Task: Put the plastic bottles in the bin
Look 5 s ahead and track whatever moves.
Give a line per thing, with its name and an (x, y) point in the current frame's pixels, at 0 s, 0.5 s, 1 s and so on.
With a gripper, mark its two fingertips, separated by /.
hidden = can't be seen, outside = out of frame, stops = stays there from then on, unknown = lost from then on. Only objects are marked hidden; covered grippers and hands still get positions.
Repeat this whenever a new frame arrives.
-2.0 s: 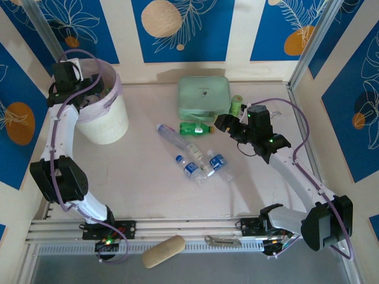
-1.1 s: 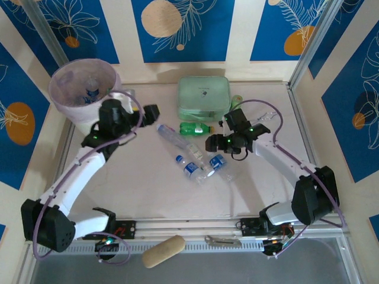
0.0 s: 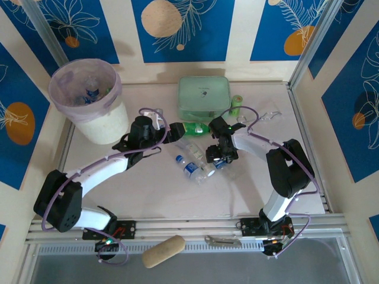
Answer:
blue-label bottle with white cap: (222, 165) (223, 166) (223, 147) (223, 129) (215, 129) (209, 131) (190, 119) (143, 89) (91, 68) (83, 79) (94, 90)
robot's left gripper: (169, 131)/(184, 127) (168, 132)/(184, 129) (172, 133)/(190, 131) (198, 140)/(213, 143) (205, 141)/(218, 144) (209, 141)/(217, 143) (189, 137)/(198, 137) (139, 88)/(150, 88) (88, 79)/(100, 77) (78, 90)/(92, 84) (76, 86)/(96, 76)
robot's right gripper: (213, 160)/(228, 158) (215, 162)/(228, 159) (221, 140)/(233, 141) (217, 119)/(226, 124) (208, 121)/(216, 127) (207, 120)/(216, 127) (217, 115)/(227, 124) (213, 122)/(224, 131) (210, 124)/(222, 131) (211, 125)/(223, 132) (205, 128)/(218, 134)

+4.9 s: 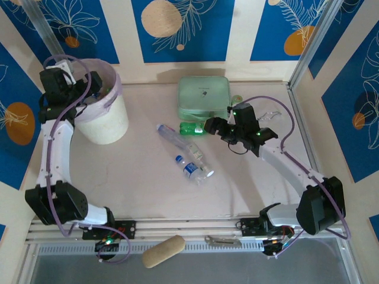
clear bottle with white label: (199, 158) (199, 158) (199, 158) (200, 158) (205, 154) (218, 139) (216, 139) (211, 138) (206, 136) (177, 123) (120, 91)
robot's left gripper: (74, 87)/(95, 77) (120, 108)/(137, 102) (146, 127)/(161, 122) (147, 129)/(162, 124) (151, 133)/(167, 129) (176, 140)/(191, 140) (203, 143)/(217, 147) (210, 142)/(219, 145) (207, 144)/(214, 145) (178, 126)/(187, 127) (115, 86)/(127, 87)
robot's right gripper: (206, 127)/(219, 133) (194, 143)/(209, 145) (189, 152)/(204, 146) (190, 155)/(203, 148) (195, 148)/(206, 143) (215, 126)/(225, 129) (214, 123)/(222, 128) (210, 123)/(218, 127) (209, 120)/(221, 128) (221, 121)/(232, 130) (213, 128)/(224, 137)

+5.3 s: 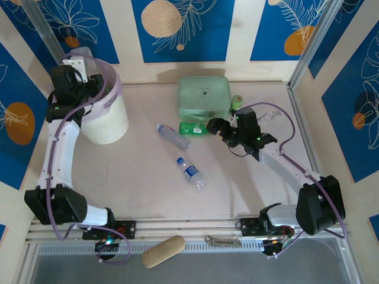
clear bottle with white label: (86, 71) (91, 82) (94, 84) stops
blue-label bottle with blue cap: (192, 173) (192, 173) (192, 173) (192, 173) (192, 173) (197, 164) (206, 150) (214, 138) (216, 136) (215, 136) (197, 126)
robot's left gripper: (85, 79)/(98, 78) (75, 88)/(94, 83) (77, 88)/(99, 80) (114, 118)/(131, 112) (128, 125)/(143, 118) (131, 125)/(146, 118) (142, 127)/(158, 121) (181, 142)/(197, 142) (206, 145)/(220, 148) (211, 146)/(220, 148) (194, 143)/(203, 143)
robot's right gripper: (208, 127)/(220, 135) (204, 129)/(217, 136) (193, 133)/(208, 137) (181, 158)/(197, 152) (181, 173)/(196, 162) (184, 174)/(195, 165) (188, 151)/(198, 148) (210, 130)/(218, 134) (212, 128)/(220, 133) (212, 126)/(220, 132) (217, 121)/(229, 130)

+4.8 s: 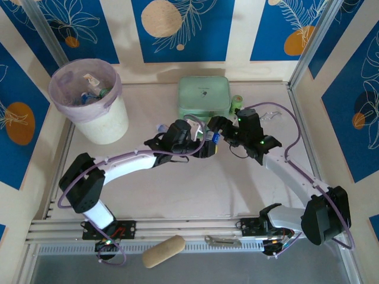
blue-label bottle with blue cap: (213, 136) (168, 106) (111, 69) (89, 73) (87, 86) (83, 91) stops
clear unlabelled bottle: (174, 137) (174, 137) (174, 137) (174, 137) (174, 137) (174, 137) (174, 137) (174, 137) (176, 135) (189, 124) (203, 125)
robot's left gripper: (206, 146)/(215, 148) (166, 115)/(177, 116) (105, 84)/(120, 84) (82, 87)/(96, 83) (81, 89)/(102, 82) (106, 110)/(123, 102) (107, 125)/(123, 117) (108, 127)/(124, 118) (115, 128)/(129, 119) (147, 130)/(161, 127) (187, 139)/(200, 140)
robot's right gripper: (211, 123)/(224, 132) (219, 123)/(231, 133) (210, 128)/(222, 137) (207, 128)/(221, 136) (202, 128)/(216, 133) (172, 132)/(187, 128) (166, 137)/(179, 127) (166, 139)/(177, 130) (166, 137)/(174, 132) (187, 115)/(196, 117) (200, 118)/(208, 123)

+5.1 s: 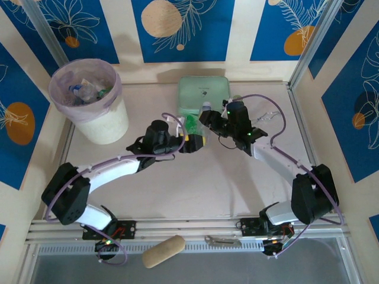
clear unlabelled bottle: (204, 125) (201, 125) (165, 103) (129, 80) (91, 66) (65, 69) (68, 76) (76, 83) stops
robot's left gripper: (191, 139)/(204, 140) (200, 138)/(209, 140) (196, 139)/(203, 139) (153, 104)/(163, 105) (90, 77)/(102, 76) (70, 88)/(79, 83) (72, 89)/(84, 80) (68, 88)/(83, 75) (110, 119)/(122, 110) (141, 152)/(154, 145) (141, 153)/(155, 145)
robot's right gripper: (201, 117)/(208, 122) (199, 117)/(206, 122) (199, 114)/(211, 121) (210, 114)/(221, 122) (210, 118)/(221, 126) (210, 120)/(223, 127) (210, 120)/(223, 127) (208, 120)/(220, 128) (188, 120)/(205, 121) (184, 132)/(200, 127) (187, 133)/(200, 128)

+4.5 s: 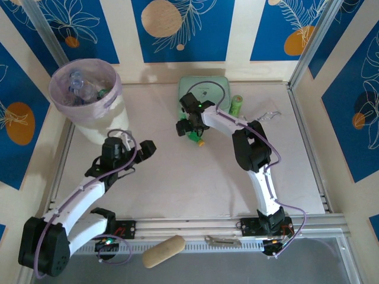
green bottle with yellow cap: (191, 131) (192, 127) (193, 124) (193, 122) (193, 122) (193, 121) (192, 123) stops
robot's left gripper: (141, 153)/(154, 145) (141, 153)/(155, 145) (149, 148)/(164, 142) (179, 138)/(193, 139) (190, 132)/(203, 135) (190, 130)/(199, 132) (188, 134)/(196, 135) (187, 134)/(194, 136) (188, 136)/(196, 138) (187, 132)/(200, 136) (189, 132)/(197, 134)
robot's right gripper: (184, 132)/(200, 127) (187, 133)/(200, 128) (188, 129)/(199, 128) (191, 118)/(200, 122) (188, 118)/(197, 123) (187, 119)/(196, 123) (186, 115)/(198, 123) (188, 115)/(200, 122) (190, 117)/(198, 121) (189, 117)/(195, 121) (187, 114)/(200, 121)

